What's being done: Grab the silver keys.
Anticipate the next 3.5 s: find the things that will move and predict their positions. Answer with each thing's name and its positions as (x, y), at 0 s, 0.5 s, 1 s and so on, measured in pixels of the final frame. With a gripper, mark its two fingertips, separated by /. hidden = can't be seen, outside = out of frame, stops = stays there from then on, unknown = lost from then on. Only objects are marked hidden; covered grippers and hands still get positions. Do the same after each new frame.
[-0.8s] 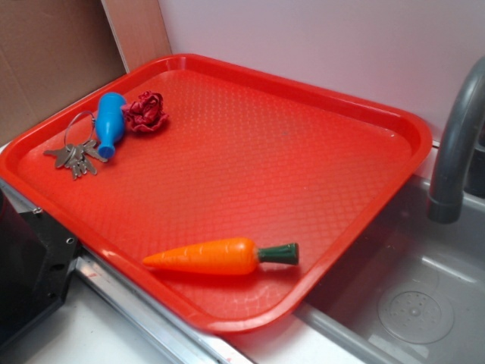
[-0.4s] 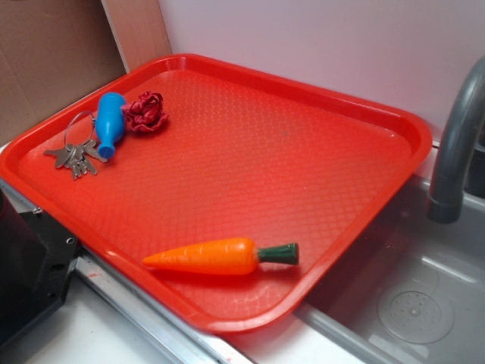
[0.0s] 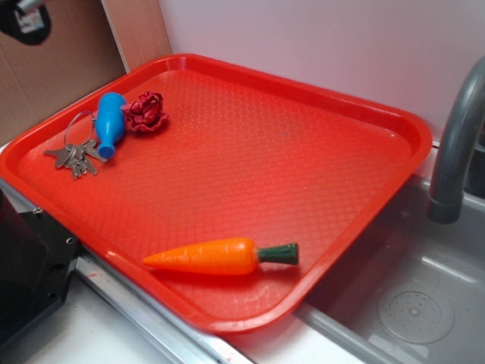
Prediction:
silver keys on wire ring: (77, 152) (77, 152) (77, 152) (77, 152) (77, 152) (77, 153) (79, 154) (80, 110)
robot's right gripper: (3, 22)/(45, 41) (9, 49)/(43, 72) (28, 83)/(57, 107) (58, 112)/(87, 137) (66, 133)/(92, 155) (73, 141)/(85, 150) (75, 139)/(83, 146) (58, 72)/(70, 78)

